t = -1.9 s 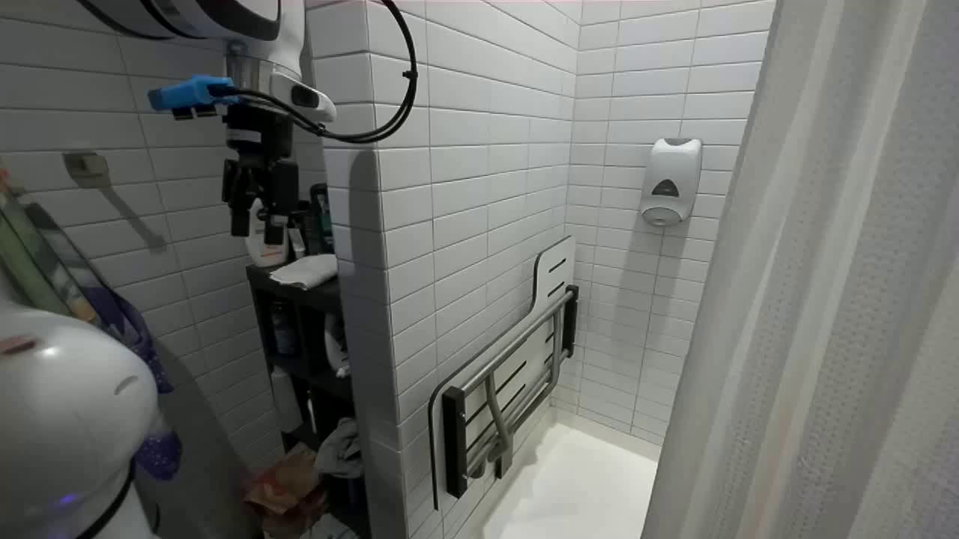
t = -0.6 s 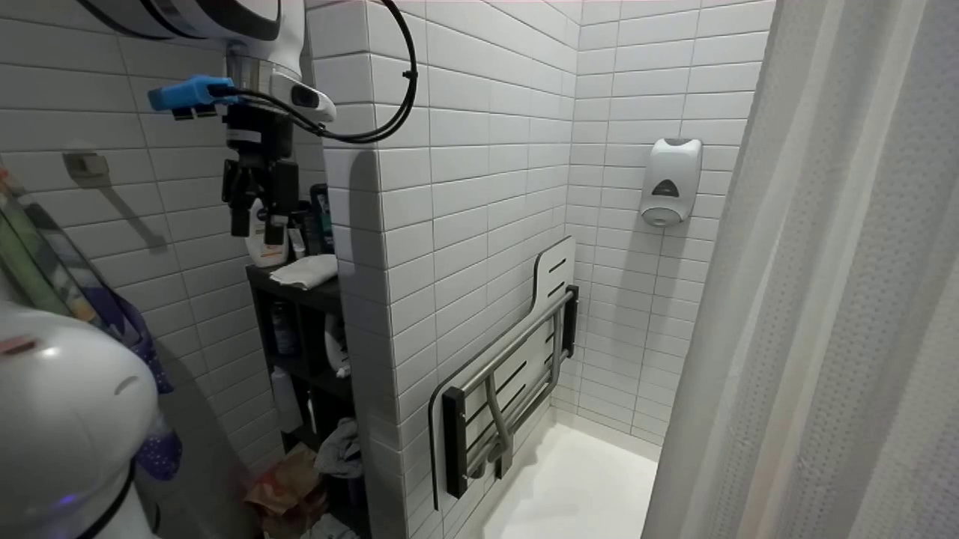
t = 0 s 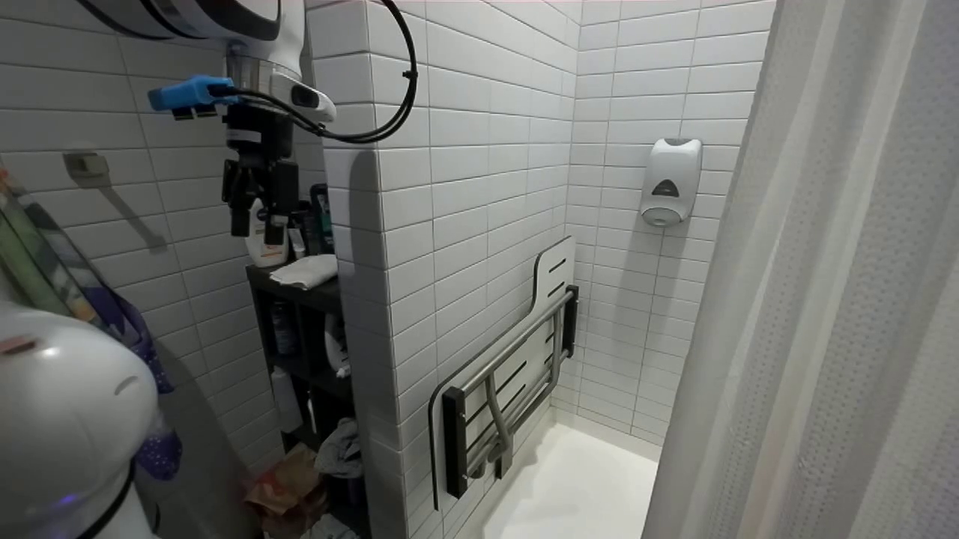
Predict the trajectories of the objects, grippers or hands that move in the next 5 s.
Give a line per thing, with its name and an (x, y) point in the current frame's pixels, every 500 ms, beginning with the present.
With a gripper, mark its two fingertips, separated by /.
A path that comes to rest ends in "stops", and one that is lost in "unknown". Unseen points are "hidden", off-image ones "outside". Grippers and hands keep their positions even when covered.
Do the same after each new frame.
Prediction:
gripper: (274, 244)/(243, 237) (274, 244)/(243, 237) (274, 245)/(242, 238) (232, 251)/(201, 237) (200, 273)/(165, 254) (190, 284)/(151, 271) (198, 258)/(159, 248) (184, 235)/(146, 228) (211, 240)/(175, 236) (232, 240)/(199, 237) (229, 245)/(197, 241)

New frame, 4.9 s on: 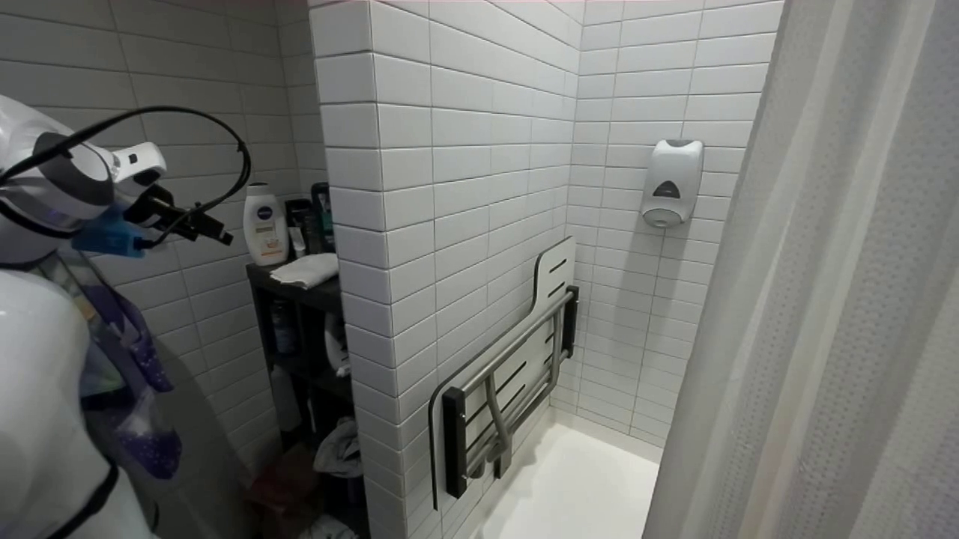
gripper: (230, 242)/(198, 239) (228, 281)/(198, 277) (241, 293)/(215, 281) (237, 290)/(213, 273) (238, 283)/(218, 266) (244, 284)/(228, 267) (243, 285)/(226, 267) (265, 278)/(241, 268) (291, 257)/(263, 256) (291, 246)/(263, 245) (291, 244)/(263, 243)

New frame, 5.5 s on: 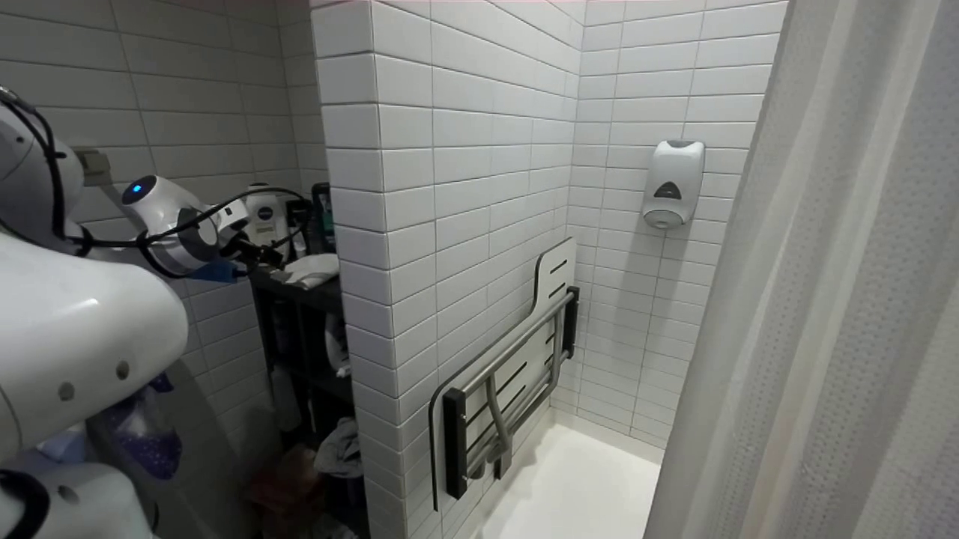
gripper: (283, 266)/(255, 264) (296, 272)/(270, 266) (293, 274)/(273, 269) (286, 271)/(281, 270) (287, 267)/(286, 267) (316, 248)/(316, 248) (349, 239)/(349, 239) (340, 250)/(338, 250) (337, 254)/(330, 254) (337, 254)/(329, 255) (326, 262)/(310, 262)

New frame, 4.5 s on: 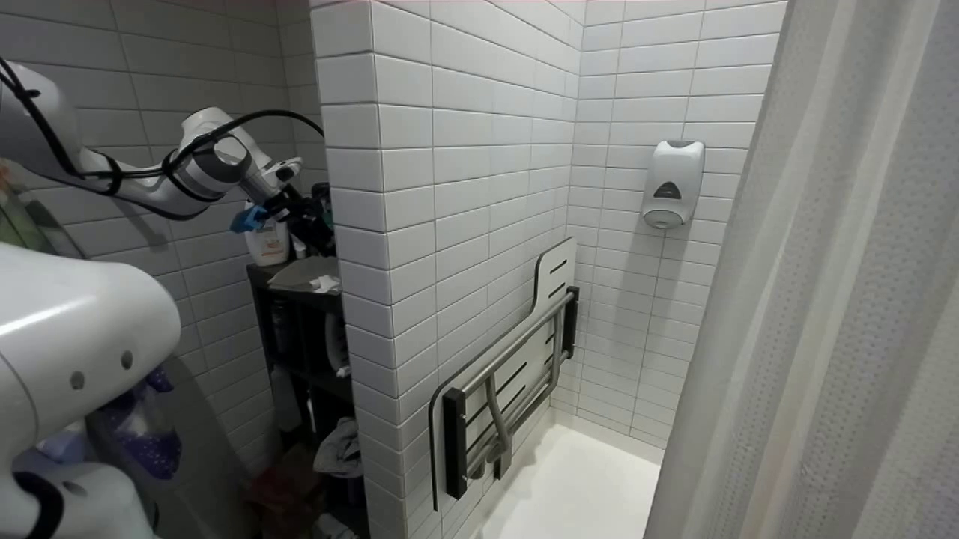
gripper: (337, 254)/(329, 255) (325, 263)/(308, 263) (311, 274)/(297, 266) (302, 279)/(289, 264) (301, 267)/(286, 251) (300, 276)/(284, 262) (305, 272)/(291, 262) (309, 260)/(306, 258) (326, 253)/(325, 253) (354, 247)/(353, 246) (365, 255)/(363, 255)

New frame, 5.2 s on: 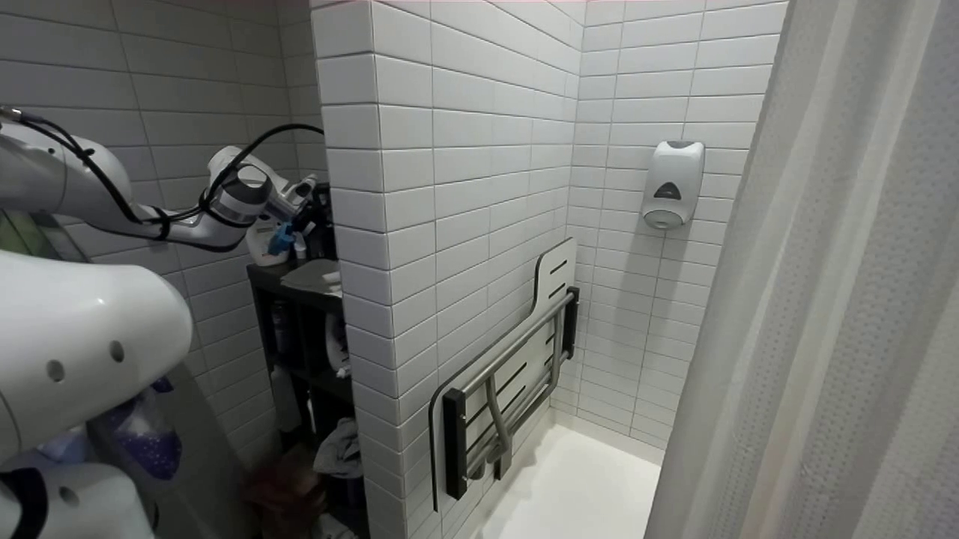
gripper: (365, 256)/(360, 259) (365, 255)/(360, 259) (363, 255)/(354, 260) (349, 259)/(334, 264) (340, 266)/(323, 271) (331, 270)/(312, 273) (321, 269)/(300, 269) (310, 284)/(289, 279) (306, 285)/(286, 275) stops

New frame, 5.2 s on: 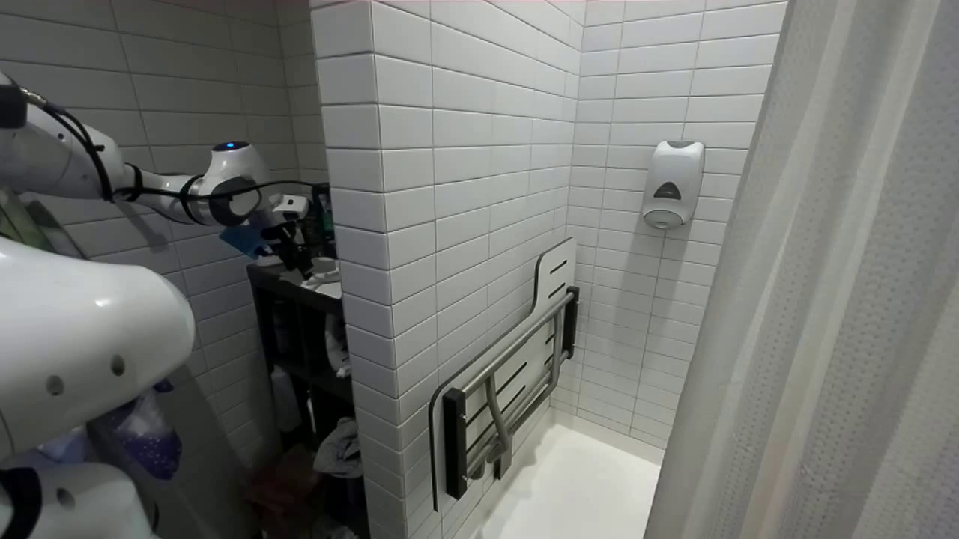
gripper: (309, 279)/(293, 270) (309, 276)/(303, 272) (296, 274)/(294, 273) (284, 274)/(282, 273) (287, 276)/(277, 270) (294, 277)/(275, 266) (297, 276)/(277, 264) (302, 267)/(282, 256) (310, 256)/(290, 248) (322, 248)/(305, 244) (311, 236)/(302, 234)

